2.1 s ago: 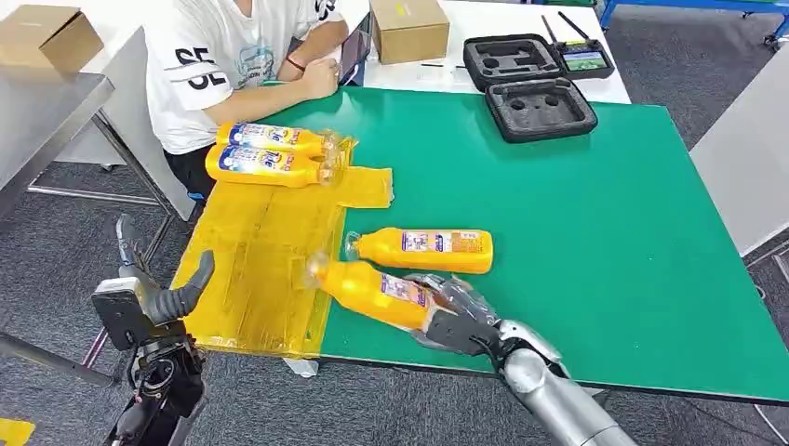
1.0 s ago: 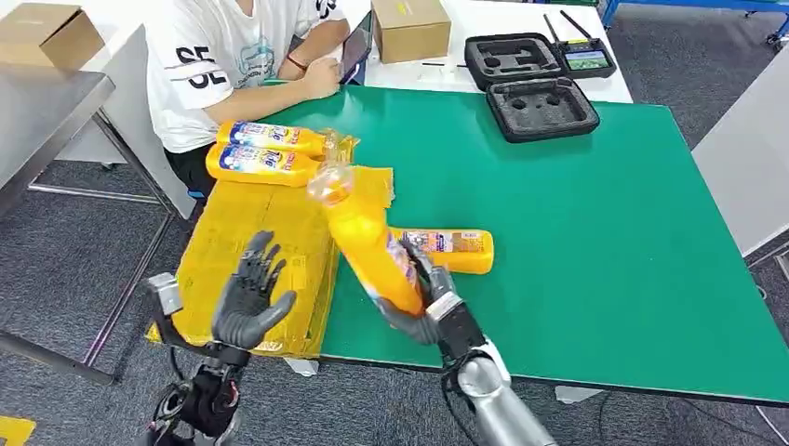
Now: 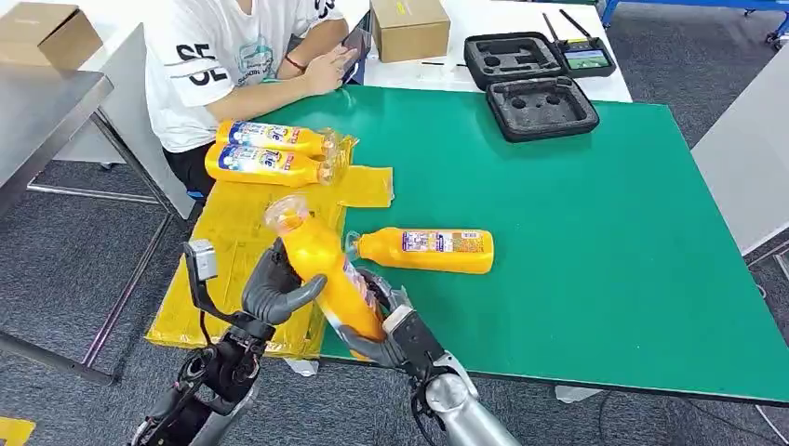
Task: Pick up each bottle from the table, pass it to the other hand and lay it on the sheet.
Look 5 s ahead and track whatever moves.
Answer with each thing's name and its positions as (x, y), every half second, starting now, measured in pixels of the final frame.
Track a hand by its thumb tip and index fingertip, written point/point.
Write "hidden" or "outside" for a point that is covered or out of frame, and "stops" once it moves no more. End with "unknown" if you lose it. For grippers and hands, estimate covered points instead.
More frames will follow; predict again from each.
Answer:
orange detergent bottle: (330, 281) (332, 283) (335, 278) (332, 279) (330, 279) (305, 246) (249, 210) (214, 209) (221, 223) (232, 241) (235, 254)
left robot hand: (323, 280)/(291, 230) (330, 288)/(320, 221) (348, 290)/(336, 222) (354, 281)/(347, 222) (352, 276)/(343, 228) (329, 244)/(286, 205) (280, 212)/(216, 179) (243, 221)/(225, 181) (244, 243)/(264, 197) (257, 266)/(278, 218) (263, 283)/(283, 234)
right robot hand: (341, 330)/(360, 270) (344, 330)/(362, 272) (342, 327)/(363, 270) (333, 329)/(358, 275) (327, 328)/(354, 275) (331, 324)/(365, 255) (378, 304)/(404, 225) (423, 285)/(455, 197) (398, 274)/(456, 173) (364, 269)/(428, 167) (353, 271)/(411, 170)
human hand: (340, 47)/(356, 51) (340, 47)/(356, 51) (338, 49)/(353, 53) (337, 53)/(347, 60) stops

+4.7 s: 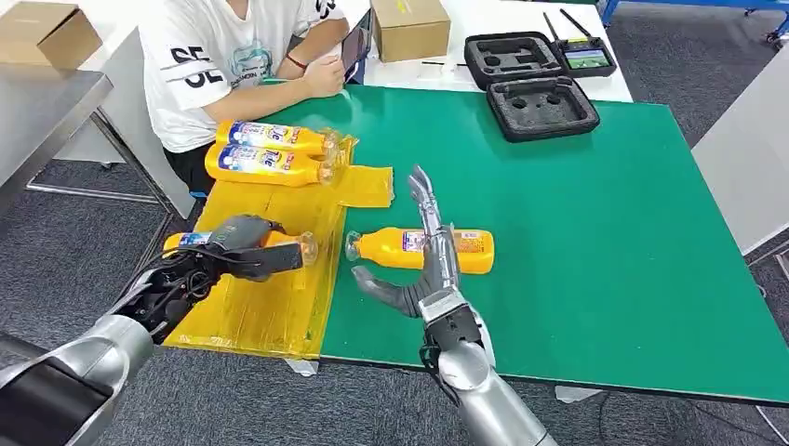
orange detergent bottle: (234, 250) (236, 257) (238, 265) (244, 276) (249, 286) (250, 287) (248, 285) (244, 286) (240, 272) (249, 213) (251, 198)
orange detergent bottle: (424, 250) (424, 250) (424, 250) (424, 250) (424, 250) (425, 254) (428, 271) (433, 301) stops
left robot hand: (261, 277)/(281, 229) (263, 286)/(285, 237) (266, 295)/(290, 244) (276, 301)/(305, 246) (293, 268)/(297, 224) (244, 208)/(215, 160) (196, 212)/(153, 172) (210, 253)/(152, 227) (215, 266)/(153, 234) stops
right robot hand: (356, 270)/(417, 169) (351, 272)/(406, 172) (346, 273)/(397, 173) (342, 271)/(393, 172) (339, 267)/(389, 172) (338, 276)/(382, 181) (371, 269)/(406, 185) (451, 237)/(470, 180) (422, 271)/(440, 199) (422, 276)/(431, 203) (433, 304)/(427, 234)
human hand: (337, 58)/(345, 65) (336, 58)/(344, 65) (335, 58)/(344, 65) (336, 58)/(344, 65) (332, 52)/(341, 59) (340, 106)/(355, 115) (374, 225)/(394, 239) (374, 253)/(401, 270) (268, 252)/(269, 294) (272, 193)/(273, 231) (274, 4)/(288, 6)

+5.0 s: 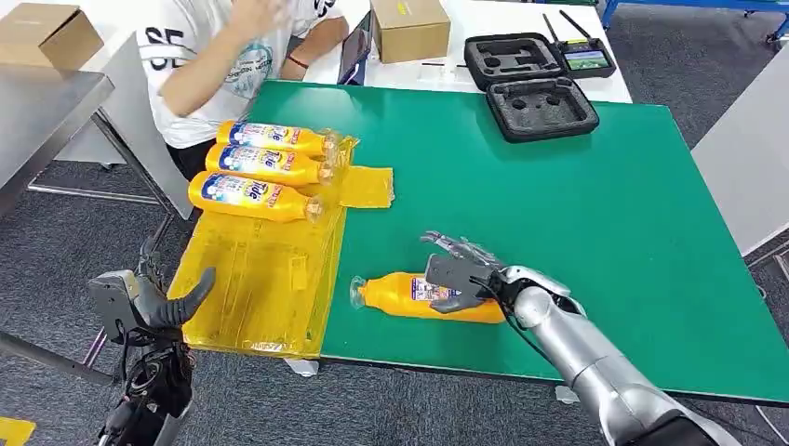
orange detergent bottle: (433, 298) (433, 298) (433, 298) (433, 297) (435, 291) (435, 290) (412, 240) (440, 198) (391, 241) (366, 262) (346, 278)
left robot hand: (211, 270)/(149, 239) (212, 271)/(150, 240) (212, 271)/(152, 240) (213, 272)/(153, 241) (215, 271)/(154, 241) (218, 270)/(158, 239) (224, 277)/(166, 245) (256, 288)/(215, 254) (306, 304)/(288, 251) (319, 298)/(306, 241) (339, 288)/(311, 243)
right robot hand: (433, 304)/(427, 234) (440, 313)/(430, 244) (446, 319)/(434, 251) (449, 321)/(433, 253) (452, 317)/(432, 261) (452, 315)/(432, 262) (427, 277)/(433, 218) (427, 244)/(469, 190) (385, 285)/(418, 228) (364, 304)/(392, 246) (349, 322)/(371, 261)
human hand: (274, 4)/(288, 6) (282, 1)/(293, 1) (319, 42)/(332, 51) (324, 46)/(334, 54) stops

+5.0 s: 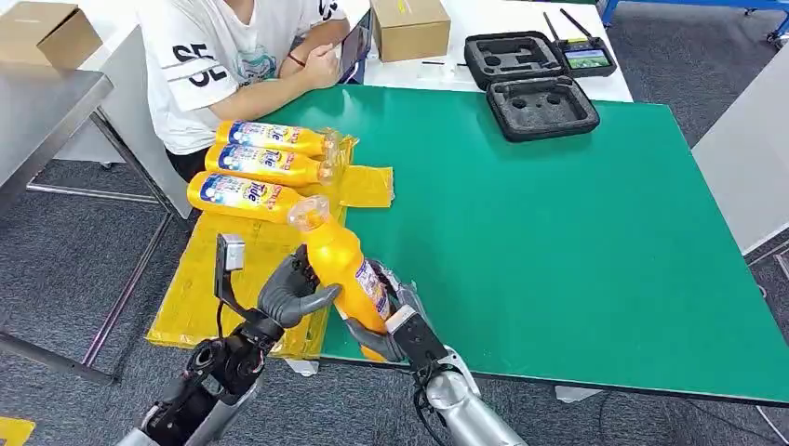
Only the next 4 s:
orange detergent bottle: (346, 278) (333, 287) (331, 278) (329, 270) (271, 221) (207, 205) (197, 244) (203, 253) (217, 255)
left robot hand: (339, 288)/(311, 243) (345, 283)/(338, 227) (345, 274)/(338, 225) (344, 265)/(338, 224) (297, 221)/(231, 201) (242, 229)/(235, 169) (212, 267)/(242, 223) (221, 278)/(252, 235) (237, 284)/(267, 243)
right robot hand: (349, 322)/(371, 261) (339, 329)/(357, 267) (336, 324)/(356, 261) (333, 319)/(354, 254) (350, 292)/(372, 223) (392, 275)/(382, 198) (435, 266)/(427, 185) (434, 267)/(424, 179) (426, 265)/(413, 179)

